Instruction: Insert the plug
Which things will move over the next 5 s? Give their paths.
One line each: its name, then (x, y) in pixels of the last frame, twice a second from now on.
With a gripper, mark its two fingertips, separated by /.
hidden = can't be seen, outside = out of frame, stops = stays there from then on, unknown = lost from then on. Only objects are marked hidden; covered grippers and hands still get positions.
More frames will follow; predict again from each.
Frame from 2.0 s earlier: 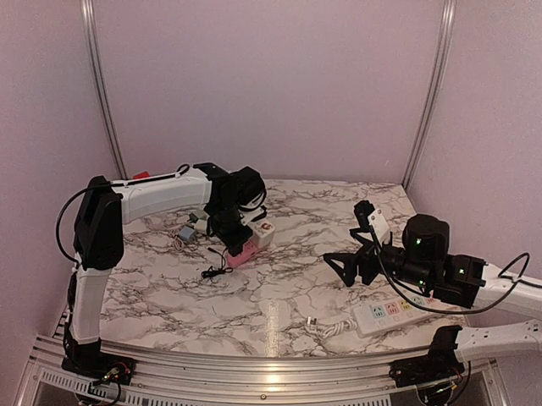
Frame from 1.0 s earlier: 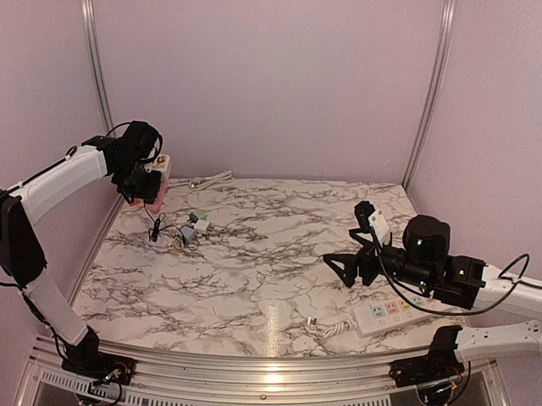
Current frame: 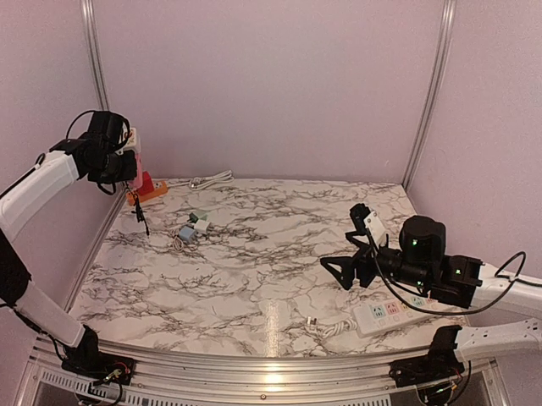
pink triangular socket block: (132, 171) (145, 198) (153, 211) (153, 212) (151, 212) stops
white cube adapter: (130, 141) (144, 171) (156, 186) (159, 189) (160, 190) (159, 192) (159, 192) hidden (159, 192) stops
black adapter with cord: (127, 173) (143, 198) (154, 210) (154, 210) (151, 210) stops
robot's left gripper: (123, 172)/(130, 171) (137, 201)/(144, 200) (153, 211)/(159, 210) (147, 210)/(153, 209) (141, 209)/(153, 207) (129, 200)/(148, 198) (161, 191)/(191, 192) (219, 224)/(248, 238) (303, 273)/(313, 307) (327, 298)/(332, 332) (334, 316)/(337, 338)
robot's right gripper: (322, 260)/(347, 236) (321, 257)/(346, 235) (319, 261)/(344, 239) (316, 262)/(340, 240) (316, 262)/(340, 240) (314, 264)/(338, 242) (312, 259)/(339, 241) (328, 261)/(360, 260) (367, 249)/(396, 262) (388, 250)/(415, 268) (394, 249)/(419, 268)

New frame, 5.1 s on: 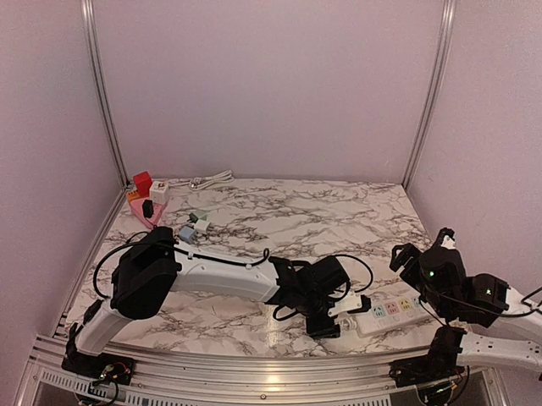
long white power strip: (403, 312) (401, 308) (381, 288) (343, 255) (339, 252) (334, 256) (319, 262) stops
robot's left gripper: (334, 317)/(337, 337) (334, 320)/(335, 325) (311, 285)/(314, 289) (269, 257)/(273, 260) (285, 286)/(288, 290) (271, 281)/(274, 285) (252, 283)/(260, 294) (247, 257)/(268, 282) (184, 213)/(215, 217) (172, 224)/(201, 226) (179, 227)/(204, 229)
robot's right gripper: (396, 248)/(420, 267) (396, 248)/(421, 267) (392, 249)/(419, 267) (383, 251)/(410, 267) (376, 254)/(404, 270) (378, 253)/(405, 269) (375, 256)/(403, 270) (377, 252)/(405, 268) (372, 253)/(401, 266) (372, 254)/(400, 267) (371, 258)/(400, 271)

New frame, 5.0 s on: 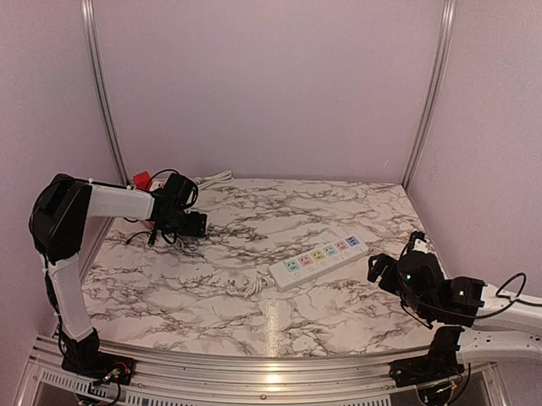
light blue plug: hidden hidden hidden hidden hidden hidden (221, 239) (251, 241) (277, 254) (294, 248) (308, 243)
robot's left gripper: (178, 227)/(204, 230) (181, 227)/(205, 230) (178, 226)/(202, 229) (179, 227)/(200, 230) (183, 230)/(196, 232) (188, 231)/(200, 232) (208, 233)/(219, 234) (249, 238)/(257, 240) (277, 254)/(283, 255) (292, 242)/(299, 241) (304, 238)/(311, 236)
robot's right gripper: (371, 258)/(400, 271) (370, 259)/(399, 272) (368, 261)/(397, 273) (368, 260)/(397, 273) (368, 261)/(396, 273) (368, 261)/(396, 273) (343, 259)/(373, 256) (312, 280)/(338, 252) (300, 280)/(321, 243) (290, 278)/(312, 241) (293, 259)/(310, 235)

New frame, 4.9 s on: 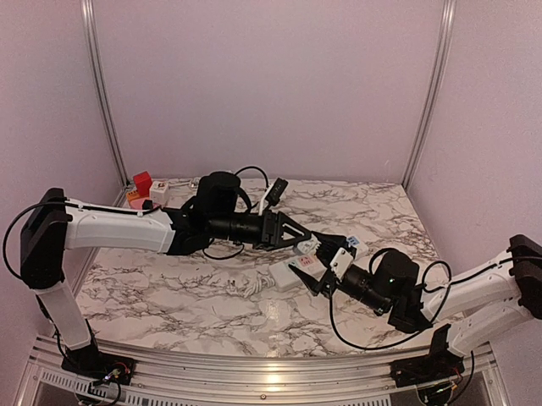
light blue plug: (307, 244) (310, 242) (315, 242) (320, 244) (320, 249) (319, 253) (320, 253) (319, 252) (319, 251) (319, 252) (309, 258)
robot's left gripper: (304, 240)/(310, 237) (306, 236)/(313, 232) (292, 232)/(311, 233) (292, 229)/(317, 244) (303, 241)/(325, 256) (306, 243)/(323, 255) (316, 245)/(320, 248) (312, 242)/(325, 251) (314, 246)/(323, 252) (317, 246)/(324, 251) (306, 253)/(313, 257)
robot's right gripper: (290, 266)/(311, 236) (300, 248)/(310, 237) (309, 254)/(318, 242) (312, 258)/(321, 247) (312, 259)/(321, 248) (311, 261)/(319, 250) (312, 261)/(321, 251) (312, 259)/(321, 248) (312, 258)/(321, 247) (313, 258)/(323, 246) (318, 257)/(339, 235)

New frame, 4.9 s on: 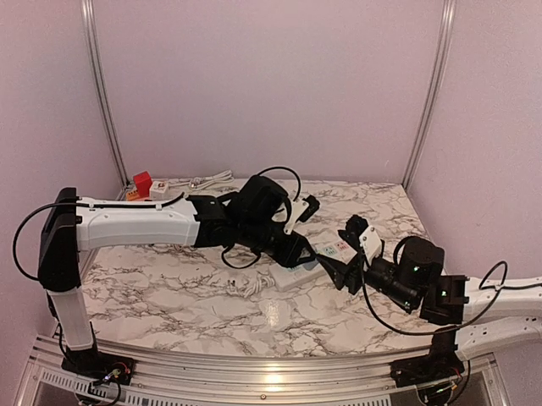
light blue plug: (309, 261) (310, 244) (317, 248) (319, 248) (318, 246) (316, 248) (316, 247) (316, 245) (315, 242) (329, 225) (346, 222)
robot's left gripper: (307, 253)/(314, 257) (303, 237)/(309, 242) (312, 241)/(315, 246) (314, 240)/(316, 246) (314, 240)/(315, 247) (311, 241)/(312, 248) (312, 240)/(313, 247) (311, 242)/(312, 249) (309, 233)/(313, 254) (301, 220)/(312, 233) (295, 208)/(306, 200)
robot's right gripper: (318, 256)/(339, 234) (328, 263)/(345, 244) (308, 274)/(315, 250) (313, 269)/(316, 249) (320, 260)/(321, 242) (321, 258)/(319, 242) (315, 260)/(314, 247) (318, 258)/(315, 244) (315, 253)/(313, 247) (318, 239)/(320, 235) (346, 221)/(351, 221)

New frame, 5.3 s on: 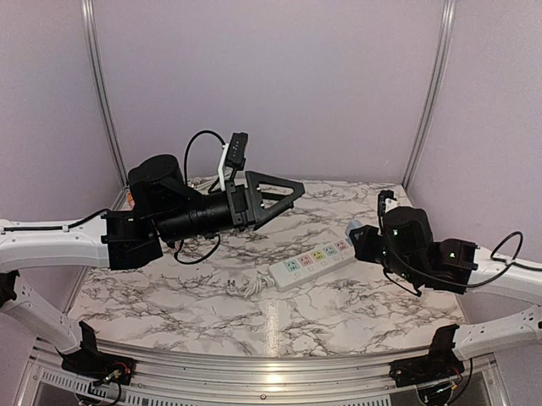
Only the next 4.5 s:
light blue plug: (355, 230) hidden hidden hidden (351, 241) (347, 244) stops
robot's left gripper: (292, 200)/(304, 188) (285, 194)/(298, 183) (286, 213)/(304, 205) (276, 220)/(296, 212) (251, 227)/(276, 219) (238, 229)/(268, 225) (237, 229)/(267, 225) (237, 229)/(266, 224) (236, 230)/(265, 225) (239, 235)/(267, 229)
robot's right gripper: (353, 232)/(360, 234) (363, 245)/(370, 248) (367, 249)/(374, 253) (364, 241)/(370, 246) (356, 237)/(361, 242) (343, 240)/(348, 245) (342, 242)/(347, 246) (341, 240)/(345, 245) (340, 238)/(344, 243) (344, 236)/(348, 241)

